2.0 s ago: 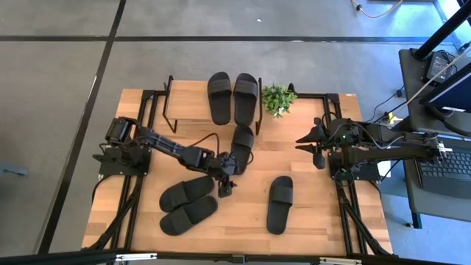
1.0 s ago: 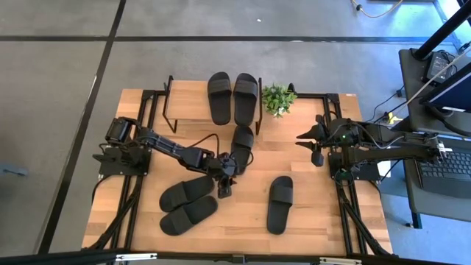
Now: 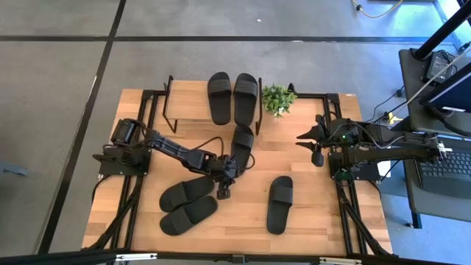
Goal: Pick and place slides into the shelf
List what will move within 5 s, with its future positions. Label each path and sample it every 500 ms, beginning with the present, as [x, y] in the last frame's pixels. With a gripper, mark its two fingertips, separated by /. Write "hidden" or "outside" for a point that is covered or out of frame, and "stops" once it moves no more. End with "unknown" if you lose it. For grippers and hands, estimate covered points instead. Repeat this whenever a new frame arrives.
black slide sandal: [241, 150] [242, 145] [244, 136] [245, 129] [245, 124] [245, 121] stops
robot's left gripper: [235, 182]/[235, 182] [236, 172]/[236, 172] [237, 160]/[237, 160] [242, 155]/[242, 155] [243, 148]/[243, 148] [244, 140]/[244, 140] [245, 145]/[245, 145] [253, 150]/[253, 150] [249, 154]/[249, 155] [241, 156]/[241, 165] [210, 152]/[209, 161]
robot's right gripper: [296, 143]/[296, 139] [296, 143]/[296, 139] [296, 143]/[297, 139] [297, 142]/[297, 138] [297, 142]/[297, 138] [297, 142]/[297, 138] [297, 142]/[297, 138] [296, 142]/[297, 137] [292, 145]/[292, 138] [289, 139]/[289, 133] [273, 146]/[273, 138]

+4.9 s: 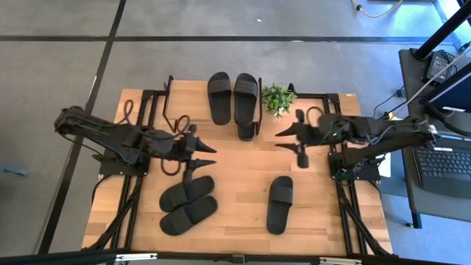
black slide sandal: [280, 205] [280, 205] [280, 205] [280, 205] [280, 205] [280, 205] [280, 203] [279, 201] [278, 199] [277, 194] [271, 180]
robot's left gripper: [215, 152]/[215, 161] [196, 152]/[195, 160] stops
robot's right gripper: [275, 145]/[275, 137] [272, 166]/[273, 159] [282, 200]/[283, 193] [282, 205]/[283, 199] [281, 206]/[283, 199] [280, 206]/[282, 200] [282, 201]/[284, 195] [282, 202]/[283, 196] [279, 193]/[281, 187] [280, 185]/[281, 185] [273, 170]/[273, 170]

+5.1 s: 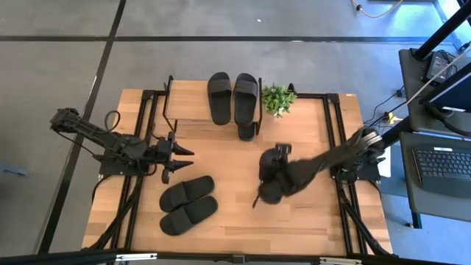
black slide sandal: [270, 177] [259, 171] [248, 165] [241, 162] [233, 159] [230, 154] stops
robot's left gripper: [194, 154]/[194, 162] [196, 148]/[195, 155] [206, 152]/[207, 160] [220, 157]/[222, 164] [228, 161]/[229, 168] [228, 163]/[229, 170] [228, 163]/[229, 171] [228, 164]/[229, 171] [228, 166]/[229, 174] [224, 171]/[225, 178] [224, 166]/[226, 173]
robot's right gripper: [273, 163]/[273, 163] [265, 151]/[265, 150] [245, 152]/[245, 152] [235, 154]/[235, 154] [231, 151]/[231, 151] [230, 143]/[230, 142] [230, 144]/[230, 142] [229, 146]/[230, 141] stops

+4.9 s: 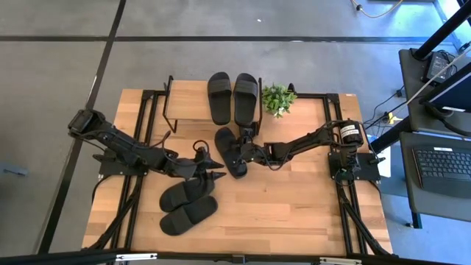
black slide sandal: [230, 152] [230, 153] [230, 152] [231, 152] [231, 153] [231, 154] [230, 154] [229, 149] [226, 140] [223, 131] [223, 130]
robot's left gripper: [224, 166]/[226, 173] [225, 163]/[227, 170] [225, 164]/[227, 170] [225, 164]/[227, 170] [224, 167]/[226, 174] [224, 170]/[225, 177] [221, 182]/[222, 189] [220, 187]/[220, 194] stops
robot's right gripper: [227, 148]/[228, 142] [227, 147]/[228, 142] [228, 148]/[229, 142] [230, 149]/[231, 143] [229, 152]/[231, 146] [234, 170]/[234, 163] [247, 196]/[244, 191] [241, 187]/[240, 182] [231, 173]/[231, 167] [229, 157]/[229, 152] [228, 151]/[229, 146]

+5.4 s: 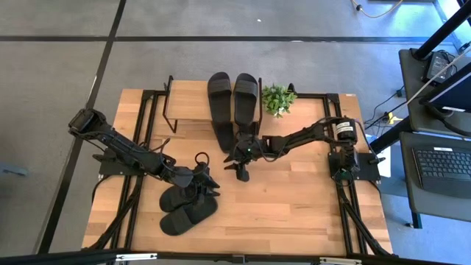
robot's left gripper: [220, 187]/[220, 194] [220, 187]/[220, 194] [219, 187]/[219, 194] [219, 187]/[219, 194] [211, 172]/[215, 177] [203, 142]/[209, 145] [205, 137]/[209, 140] [208, 139]/[208, 139] [211, 134]/[211, 134] [210, 134]/[210, 134] [208, 129]/[208, 129]
robot's right gripper: [224, 169]/[223, 164] [219, 168]/[219, 162] [219, 157]/[220, 152] [219, 156]/[219, 151] [228, 161]/[228, 156] [250, 150]/[249, 144] [258, 146]/[258, 139] [267, 148]/[267, 141] [286, 141]/[287, 135] stops

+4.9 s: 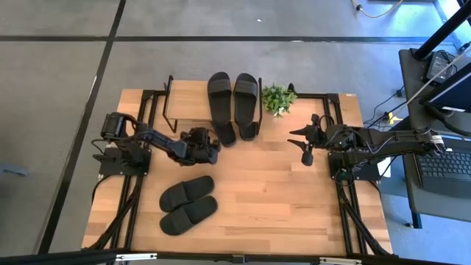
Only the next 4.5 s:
robot's left gripper: [208, 131]/[208, 131] [215, 127]/[215, 127] [220, 128]/[220, 128] [222, 126]/[222, 126] [228, 126]/[228, 126] [226, 127]/[226, 127] [216, 128]/[216, 128] [216, 130]/[216, 130] [222, 130]/[222, 130] [223, 134]/[223, 134]

